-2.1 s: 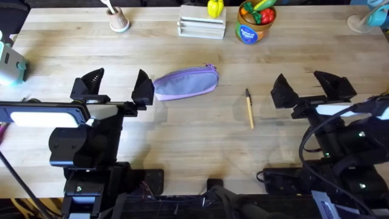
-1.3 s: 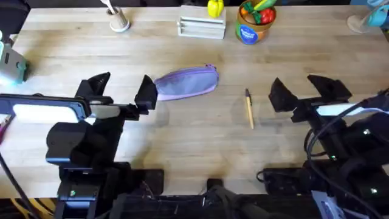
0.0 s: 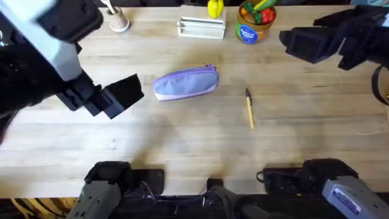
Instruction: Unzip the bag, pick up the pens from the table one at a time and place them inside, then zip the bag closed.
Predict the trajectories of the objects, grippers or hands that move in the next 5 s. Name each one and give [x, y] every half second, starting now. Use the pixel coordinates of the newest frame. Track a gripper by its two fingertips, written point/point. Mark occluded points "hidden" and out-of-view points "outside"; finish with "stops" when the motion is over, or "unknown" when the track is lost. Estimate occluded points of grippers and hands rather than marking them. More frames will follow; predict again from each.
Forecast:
robot's left gripper: [103, 28]/[138, 72] [127, 57]/[146, 97] [152, 68]/[158, 98] [153, 61]/[158, 87] [163, 69]/[166, 90] [163, 69]/[167, 90] [165, 78]/[165, 79] stops
robot's right gripper: [284, 29]/[317, 19] [283, 30]/[317, 18] [276, 61]/[307, 44] [276, 63]/[307, 43] [276, 62]/[307, 42] [277, 57]/[309, 35] [258, 61]/[281, 43] [217, 51]/[236, 44] [200, 60]/[213, 61] [196, 65]/[209, 68] [194, 64]/[207, 71]

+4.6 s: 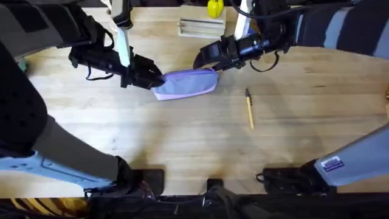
robot's left gripper: [165, 79]/[165, 79] [165, 79]/[165, 79] [165, 79]/[165, 79] [165, 79]/[165, 79] [165, 78]/[165, 78] [164, 78]/[164, 78] [164, 79]/[164, 79] [164, 79]/[164, 79] [163, 68]/[167, 90] [147, 59]/[152, 81] [128, 51]/[136, 80]
robot's right gripper: [194, 65]/[207, 69] [195, 65]/[206, 71] [202, 69]/[205, 71] [205, 70]/[205, 70] [200, 59]/[200, 59] [171, 61]/[171, 62] [150, 71]/[150, 71] [157, 61]/[182, 58] [180, 43]/[204, 28] [183, 58]/[195, 27] [186, 58]/[195, 24]

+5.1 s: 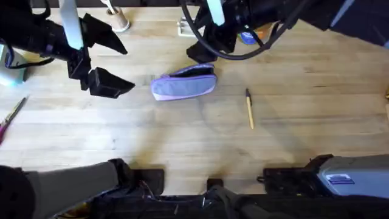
robot's right gripper: [186, 49]/[192, 28] [189, 56]/[189, 56] [182, 74]/[182, 74] [175, 92]/[176, 76] [174, 94]/[176, 70] [198, 44]/[216, 4] [241, 67]/[269, 34] [257, 82]/[289, 69] [247, 108]/[274, 102] [242, 108]/[269, 105] [241, 118]/[268, 118]

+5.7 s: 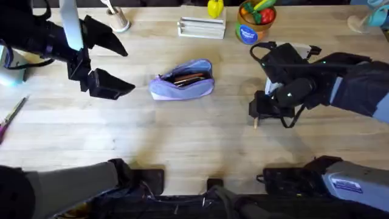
yellow pen with black cap: [257, 108] [240, 57] [196, 51] [185, 74] [185, 82] [186, 85] [186, 89] [186, 87] [186, 86] hidden hidden
robot's left gripper: [128, 54]/[136, 83] [128, 54]/[136, 83] [128, 54]/[136, 83] [128, 54]/[136, 83] [128, 54]/[136, 83] [128, 54]/[136, 83] [128, 54]/[136, 83] [128, 53]/[136, 82] [133, 67]/[135, 91] [136, 75]/[133, 98] [137, 80]/[134, 101]
robot's right gripper: [257, 115]/[258, 115] [246, 71]/[246, 71] [204, 55]/[204, 54] [196, 80]/[196, 80] [194, 83]/[194, 83] [192, 80]/[192, 80] [189, 96]/[181, 70] [186, 91]/[184, 63] [182, 46]/[206, 45] [165, 37]/[189, 44] [147, 67]/[171, 69]

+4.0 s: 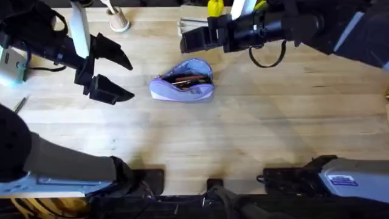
robot's left gripper: [133, 67]/[135, 91] [136, 75]/[133, 98] [137, 80]/[134, 101] [137, 80]/[134, 102] [137, 80]/[134, 102] [137, 80]/[134, 102] [137, 80]/[134, 102] [139, 76]/[137, 98] [153, 69]/[151, 90] [157, 76]/[157, 80] [157, 78]/[157, 78]
robot's right gripper: [182, 46]/[206, 45] [165, 37]/[189, 44] [147, 67]/[171, 69] [141, 80]/[165, 79] [141, 82]/[158, 81] [145, 84]/[152, 84] [149, 84]/[149, 84] [144, 69]/[144, 69] [144, 68]/[144, 68] [147, 67]/[147, 67] [164, 64]/[164, 64]

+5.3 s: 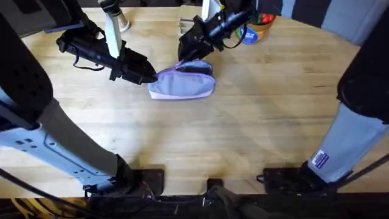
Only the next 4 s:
robot's left gripper: [158, 76]/[158, 76] [159, 76]/[159, 76] [160, 75]/[160, 75] [160, 76]/[160, 76] [158, 77]/[158, 77] [158, 72]/[157, 85] [157, 69]/[157, 88] [147, 55]/[148, 77] [113, 24]/[132, 68]
robot's right gripper: [181, 58]/[181, 58] [219, 47]/[219, 47] [228, 56]/[228, 56] [230, 60]/[230, 60] [230, 34]/[255, 39] [240, 12]/[267, 10] [245, 6]/outside [255, 6]/outside [297, 17]/[333, 6]

